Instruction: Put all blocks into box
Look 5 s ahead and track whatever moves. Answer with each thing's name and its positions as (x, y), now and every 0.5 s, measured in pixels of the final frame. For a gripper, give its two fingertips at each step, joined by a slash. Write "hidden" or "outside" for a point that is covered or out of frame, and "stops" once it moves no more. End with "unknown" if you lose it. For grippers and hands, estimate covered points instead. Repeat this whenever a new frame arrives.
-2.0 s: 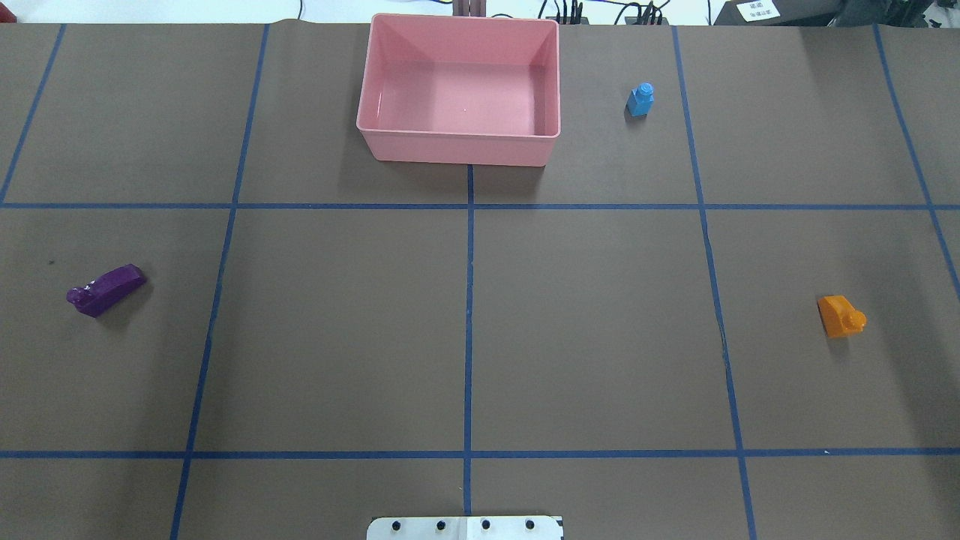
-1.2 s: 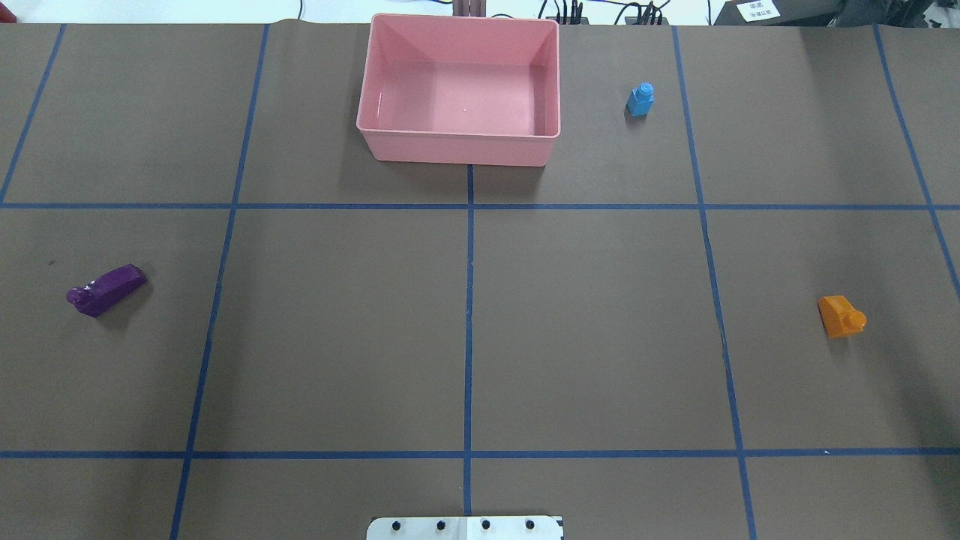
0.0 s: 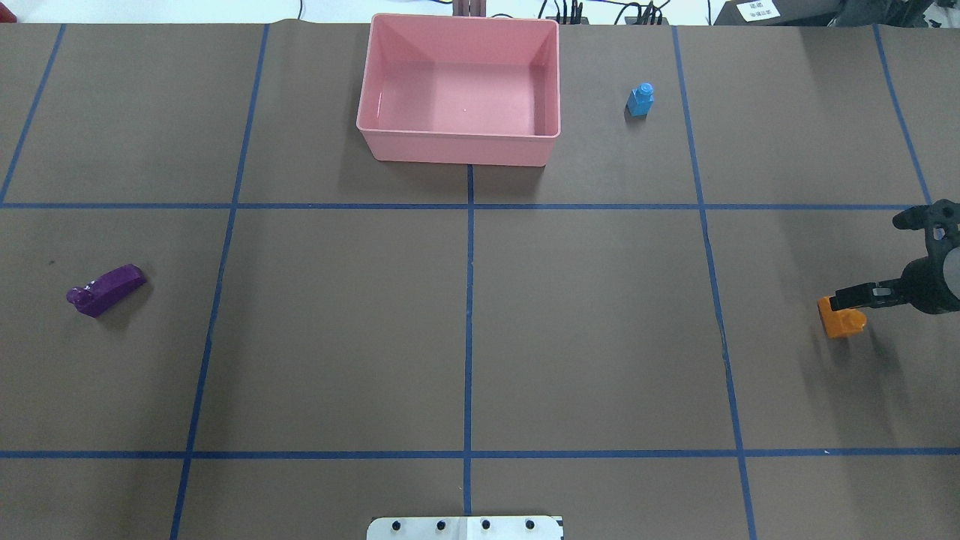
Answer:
orange block: (842, 316) (842, 316) (823, 293) (802, 266) (739, 204) (624, 107) (538, 44) (525, 70) (515, 115) stops
robot's right gripper: (834, 305)/(886, 301) (825, 318)/(874, 312) (832, 317)/(851, 314) (811, 291)/(830, 289) (727, 206)/(747, 205) (607, 104)/(629, 105) (527, 54)/(548, 55) (515, 73)/(535, 74) (500, 78)/(542, 80) (490, 59)/(544, 62) (514, 52)/(577, 55)

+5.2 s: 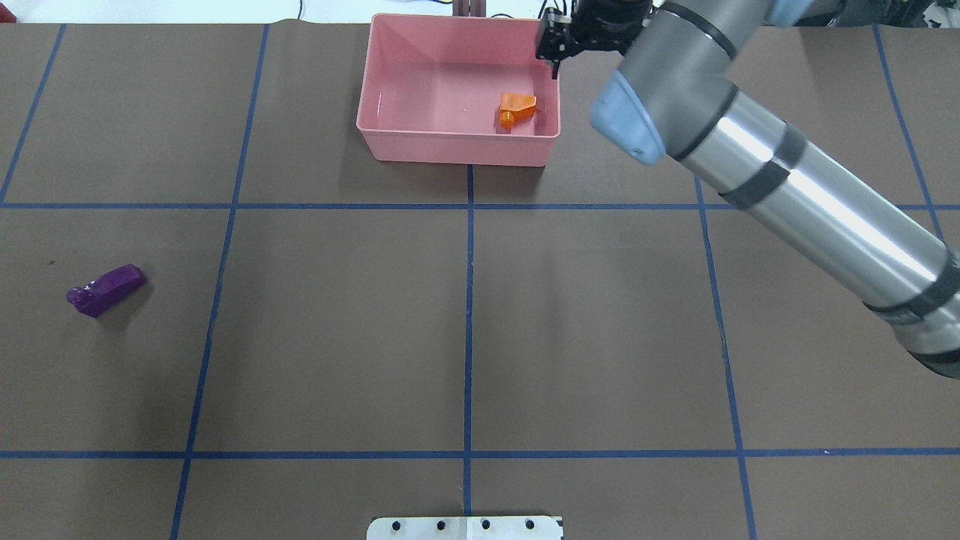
purple block: (108, 289) (108, 289) (108, 289) (110, 287) (113, 284) (120, 274) (172, 202) (274, 111) (358, 43) (381, 66) (401, 94)
robot's left gripper: outside (15, 266)/(50, 301) (58, 272)/(90, 307) (77, 285)/(100, 311) (84, 295)/(102, 316) (95, 288)/(111, 296) (162, 222)/(182, 220) (265, 119)/(286, 114) (351, 51)/(373, 47) (383, 65)/(413, 63) (371, 60)/(427, 60)
robot's right gripper: (554, 75)/(618, 77) (681, 156)/(746, 150) (719, 184)/(783, 177) (720, 186)/(784, 178) (719, 186)/(783, 179) (719, 186)/(783, 180) (713, 183)/(777, 176) (708, 180)/(770, 172) (702, 171)/(762, 163) (703, 169)/(763, 161) (698, 161)/(758, 154)

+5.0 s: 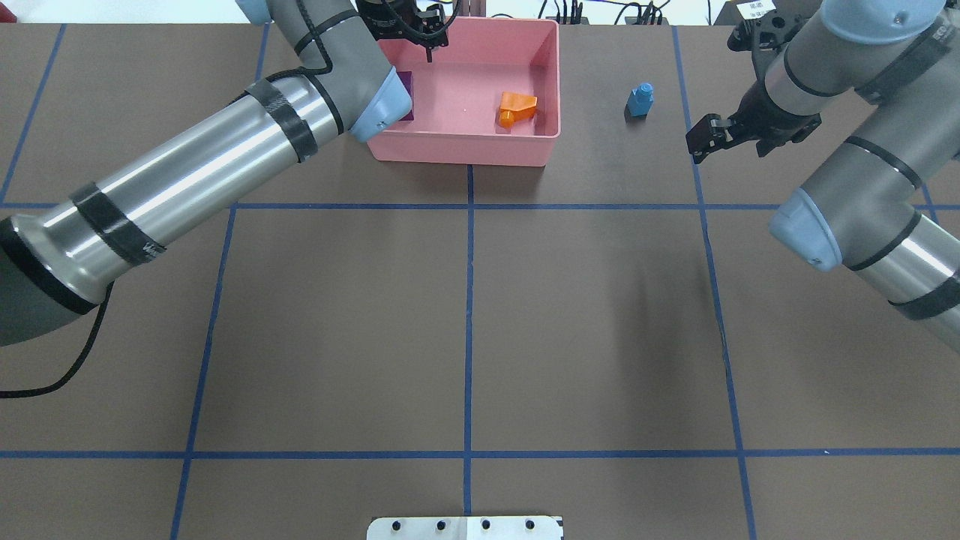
small blue block: (641, 100) (641, 100) (641, 100) (641, 92) (641, 72) (602, 42) (528, 6) hidden (449, 103) (453, 117) hidden
robot's left gripper: (367, 60)/(423, 60) (244, 114)/(304, 123) (164, 166)/(226, 179) stops
robot's right gripper: (696, 158)/(755, 151) (655, 116)/(709, 110) (628, 96)/(676, 91) (621, 102)/(665, 96) (635, 100)/(652, 98) (608, 29)/(627, 30) (496, 9)/(518, 14) (448, 70)/(468, 72) (446, 109)/(464, 110) (445, 116)/(465, 117) (425, 96)/(477, 100)

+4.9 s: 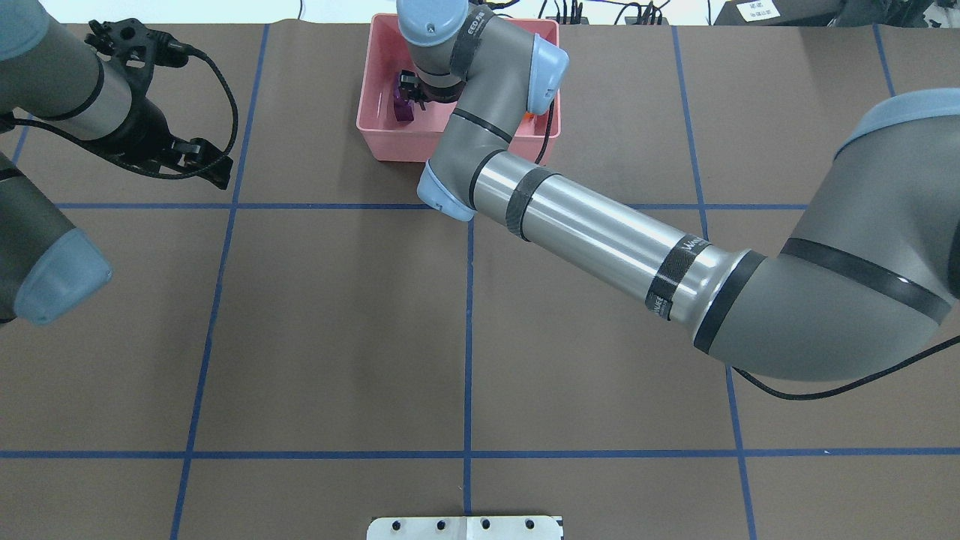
robot's left gripper: (162, 169)/(225, 182) (125, 193)/(190, 206) (64, 237)/(133, 248) outside/(56, 320) outside/(11, 426) outside outside outside outside outside outside
robot's right gripper: (429, 105)/(476, 109) (417, 55)/(475, 60) (490, 91)/(555, 92) (637, 169)/(705, 165) (754, 236)/(827, 227) (848, 300)/(926, 287) (886, 333)/outside (895, 332)/outside (898, 330)/outside (897, 328)/outside (894, 327)/outside

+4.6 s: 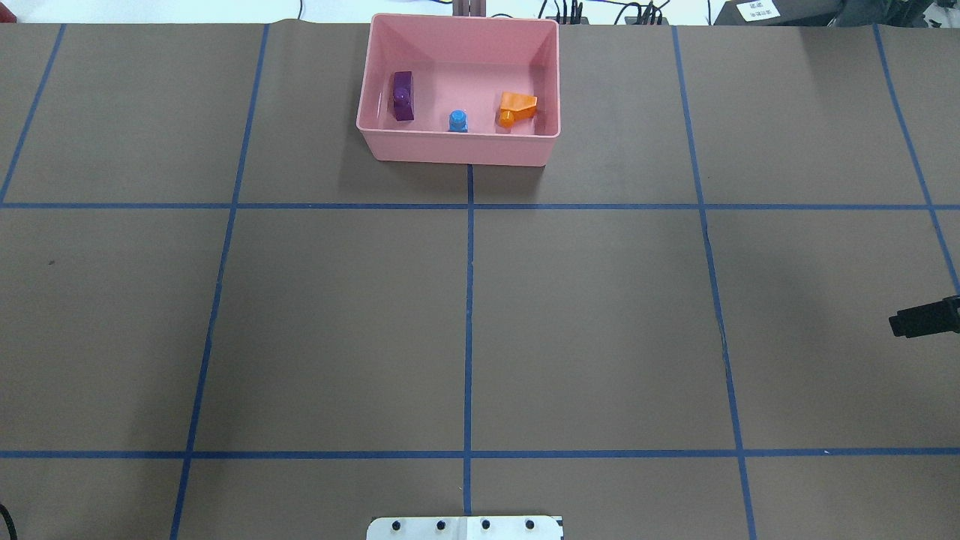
small blue block: (458, 121) (458, 121) (458, 121) (458, 121) (458, 121) (458, 121) (458, 121) (458, 121) hidden hidden (414, 131)
long blue block: hidden hidden hidden (268, 276) (372, 164) (446, 82) (472, 67) (472, 89) hidden (470, 114) (470, 114)
robot's left gripper: outside outside (141, 427)/(157, 420) (262, 288)/(281, 278) (360, 164)/(380, 154) (436, 80)/(456, 73) (457, 64)/(475, 58) (458, 71)/(479, 63) (470, 90)/(523, 72) (412, 108)/(472, 102) (204, 167)/(269, 182)
robot's right gripper: (896, 328)/outside (894, 326)/outside (894, 324)/(957, 308) (927, 336)/outside outside outside outside outside outside outside outside

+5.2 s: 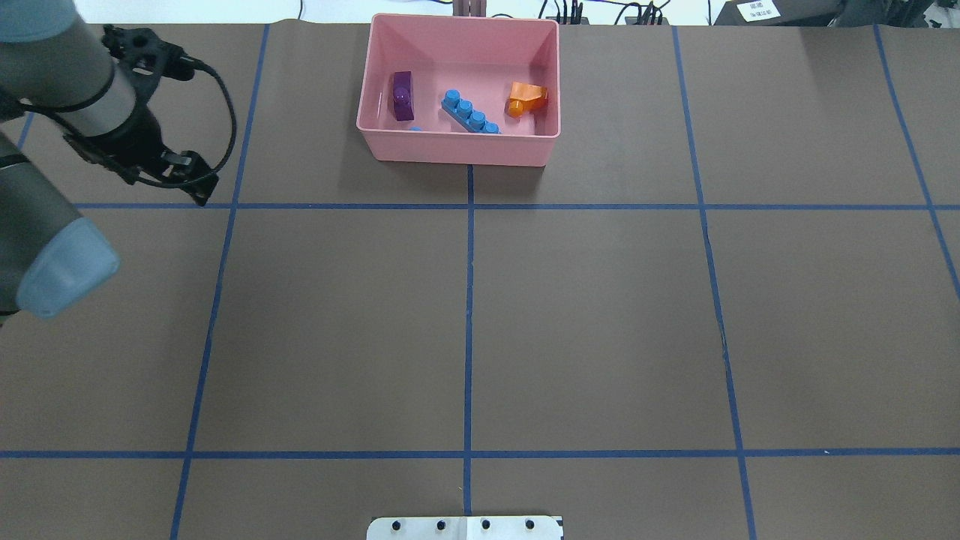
green block: hidden hidden hidden hidden hidden hidden hidden hidden hidden (864, 283) (728, 177)
robot's left gripper: (136, 179)/(201, 199) outside/(34, 172) outside outside outside outside outside outside outside outside outside
robot's right gripper: outside outside outside outside outside outside outside outside outside (858, 291)/(878, 288) (717, 153)/(740, 151)

